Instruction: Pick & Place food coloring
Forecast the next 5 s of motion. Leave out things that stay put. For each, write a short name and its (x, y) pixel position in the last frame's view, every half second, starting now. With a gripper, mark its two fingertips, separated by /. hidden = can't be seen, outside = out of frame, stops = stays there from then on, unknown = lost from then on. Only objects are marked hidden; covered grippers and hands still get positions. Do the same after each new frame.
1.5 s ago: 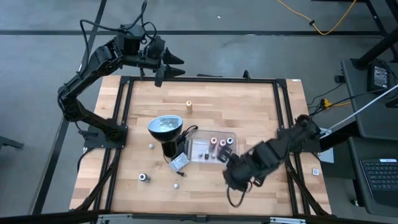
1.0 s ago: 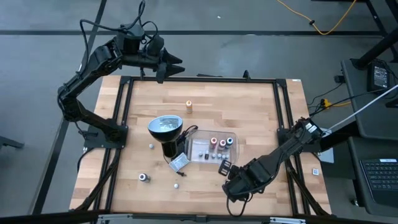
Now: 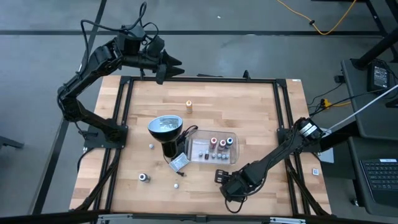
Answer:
small red food coloring bottle: hidden hidden hidden hidden hidden hidden hidden hidden hidden (206, 129) (202, 104)
robot's left gripper: (181, 63)/(184, 71) (181, 64)/(184, 71) (180, 66)/(182, 74) (179, 66)/(182, 74) (179, 66)/(182, 74) (178, 69)/(181, 76) (178, 69)/(181, 77) (178, 69)/(180, 77) (179, 68)/(180, 77) (181, 76)/(180, 86) (187, 76)/(181, 88)
robot's right gripper: (233, 183)/(225, 180) (231, 183)/(222, 181) (231, 182)/(222, 180) (232, 186)/(224, 184) (232, 188)/(224, 186) (231, 187)/(227, 186) (225, 183)/(222, 182) (213, 184)/(212, 181) (210, 161)/(210, 157) (204, 128)/(206, 125) (202, 90)/(204, 87)

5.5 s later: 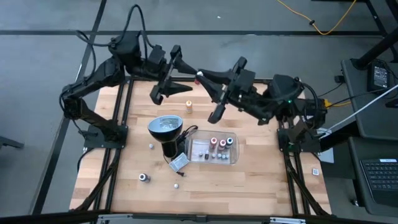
small red food coloring bottle: (198, 78) (197, 73) (196, 67) (195, 65) (194, 66) (195, 68) (198, 83) (197, 92) stops
robot's left gripper: (198, 73)/(192, 88) (199, 63)/(193, 79) (198, 61)/(192, 74) (200, 64)/(196, 74) (200, 66)/(198, 72) (200, 67)/(198, 72) (202, 84)/(200, 88) (200, 93)/(199, 96) stops
robot's right gripper: (197, 73)/(199, 70) (196, 69)/(198, 65) (196, 61)/(198, 58) (194, 61)/(196, 57) (193, 62)/(195, 58) (192, 64)/(195, 58) (218, 66)/(224, 55) (202, 85)/(205, 77) (195, 95)/(198, 87) (196, 94)/(198, 88) (198, 94)/(199, 91)

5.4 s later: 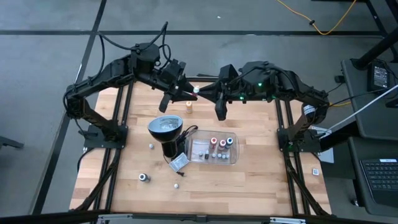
small red food coloring bottle: (195, 92) (198, 151) (200, 154) (201, 157) stops
robot's left gripper: (199, 93)/(197, 98) (198, 90)/(196, 95) (195, 88)/(192, 93) (194, 70)/(193, 79) (190, 64)/(192, 71) (159, 54)/(165, 59) (158, 56)/(166, 65) (169, 68)/(174, 77) (165, 67)/(171, 74) stops
robot's right gripper: (198, 93)/(199, 91) (199, 94)/(199, 94) (204, 99)/(207, 91) (207, 102)/(210, 92) (209, 101)/(212, 91) (208, 102)/(211, 92) (205, 97)/(209, 87) (206, 88)/(211, 79) (199, 86)/(202, 78) (193, 101)/(193, 94) (191, 103)/(190, 96)

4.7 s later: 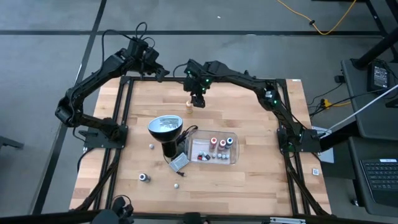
robot's right gripper: (192, 102)/(192, 95) (190, 106)/(190, 99) (188, 106)/(188, 99) (189, 106)/(189, 102) (193, 103)/(193, 100) (203, 110)/(203, 105) (201, 126)/(202, 122) (202, 137)/(202, 132) (200, 136)/(200, 131) (202, 133)/(203, 128) (205, 136)/(207, 132)

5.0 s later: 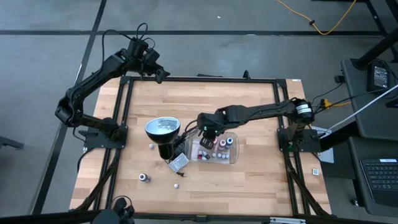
robot's left gripper: (163, 68)/(170, 73) (163, 68)/(170, 73) (164, 67)/(170, 72) (163, 65)/(169, 70) (155, 64)/(163, 70) (144, 79)/(154, 83) (142, 80)/(149, 87) (130, 92)/(133, 102) (128, 109)/(131, 118) (131, 124)/(136, 131) (135, 148)/(142, 154)
robot's right gripper: (205, 136)/(207, 132) (205, 137)/(207, 133) (207, 138)/(209, 134) (204, 141)/(210, 130) (203, 138)/(208, 127) (199, 141)/(202, 128) (204, 156)/(205, 140) (205, 160)/(206, 145) (203, 158)/(206, 143) (204, 158)/(207, 143) (210, 160)/(211, 145)

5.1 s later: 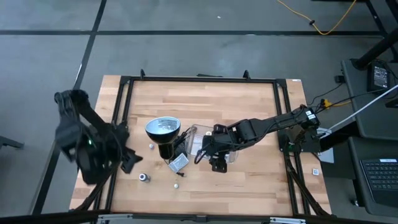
robot's left gripper: (136, 153)/(144, 158) (135, 176)/(145, 180) (140, 201)/(148, 206) (139, 200)/(147, 204) (138, 192)/(150, 195) (141, 183)/(152, 185) (138, 181)/(147, 183) (141, 177)/(150, 179) (145, 173)/(153, 176) (145, 171)/(154, 174) (148, 172)/(157, 175)
robot's right gripper: (210, 161)/(211, 145) (211, 162)/(210, 147) (213, 162)/(211, 147) (213, 163)/(211, 147) (212, 160)/(210, 144) (210, 158)/(210, 143) (209, 158)/(211, 143) (207, 158)/(208, 142) (203, 158)/(205, 143) (202, 158)/(204, 143) (199, 159)/(201, 144)

